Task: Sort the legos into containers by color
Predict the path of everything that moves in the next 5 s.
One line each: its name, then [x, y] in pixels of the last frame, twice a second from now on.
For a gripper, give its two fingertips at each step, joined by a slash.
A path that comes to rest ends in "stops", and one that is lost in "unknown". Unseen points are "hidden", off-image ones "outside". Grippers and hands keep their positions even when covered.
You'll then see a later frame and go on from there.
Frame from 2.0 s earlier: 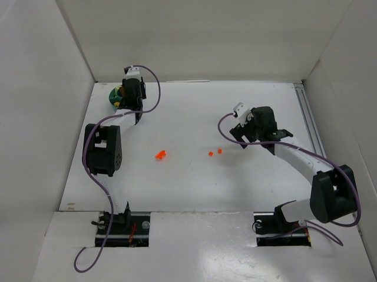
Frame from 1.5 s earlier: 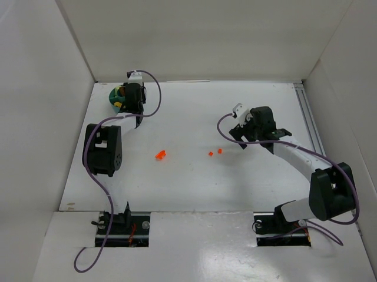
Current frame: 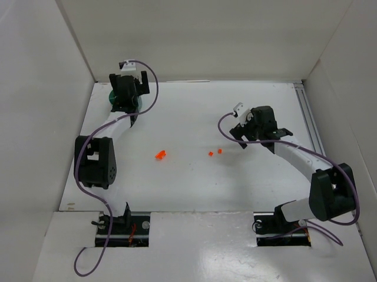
robot's left gripper: [122, 83]/[142, 81] [144, 97]/[163, 91] [161, 155]/[174, 153] [158, 160]/[167, 158] [157, 155]/[167, 154] [162, 155]/[162, 155] [156, 114]/[157, 114] [140, 80]/[140, 79] [137, 77]/[138, 76] [133, 76]/[133, 76] [131, 78]/[132, 78]
robot's right gripper: [238, 139]/[251, 125] [240, 137]/[256, 125] [242, 153]/[258, 141] [241, 156]/[257, 144] [241, 156]/[257, 145] [242, 156]/[258, 145] [242, 156]/[258, 145] [238, 138]/[253, 125] [237, 136]/[252, 124] stops

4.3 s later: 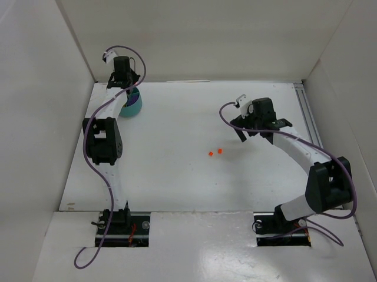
robot's left gripper: [133, 76]/[134, 76] [132, 77]/[132, 77] [132, 83]/[132, 83] [131, 88]/[134, 85] [133, 89]/[138, 86] [172, 85]/[183, 84] [195, 138]/[203, 140] [206, 152]/[211, 154] [210, 152]/[214, 153] [211, 151]/[214, 152] [209, 148]/[211, 148]
robot's right gripper: [238, 133]/[254, 122] [237, 134]/[252, 123] [237, 134]/[252, 123] [237, 134]/[252, 123] [237, 134]/[253, 123] [253, 132]/[272, 125] [259, 146]/[278, 142] [261, 151]/[281, 146] stops

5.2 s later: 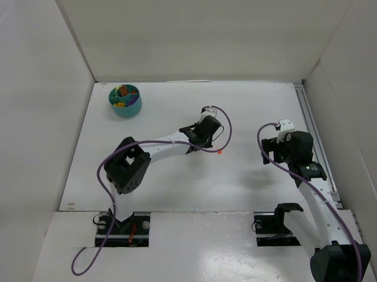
robot's left gripper: [205, 140]/[207, 141] [156, 91]/[158, 90] [138, 78]/[140, 78] [131, 80]/[134, 79] [131, 86]/[134, 84] [131, 87]/[141, 84] [184, 92]/[203, 93] [218, 144]/[234, 148] [216, 149]/[231, 151] [222, 150]/[223, 150] [212, 140]/[214, 140]
robot's right gripper: [262, 152]/[282, 147] [260, 146]/[279, 140] [260, 129]/[279, 123] [261, 128]/[281, 122] [261, 129]/[280, 123] [260, 128]/[279, 122] [262, 128]/[282, 123] [265, 142]/[286, 138] [267, 145]/[288, 141] stops

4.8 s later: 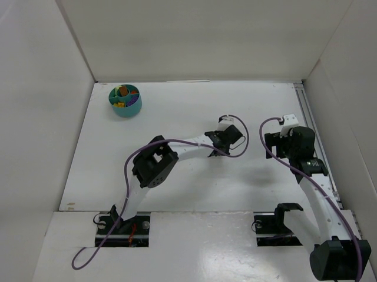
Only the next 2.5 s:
robot's left gripper: [220, 149]/[222, 150] [177, 105]/[179, 105] [136, 74]/[138, 73] [130, 84]/[132, 83] [128, 85]/[133, 82] [129, 85]/[148, 77]
robot's right gripper: [266, 146]/[287, 142] [260, 142]/[280, 136] [257, 126]/[276, 120] [261, 124]/[280, 118] stops

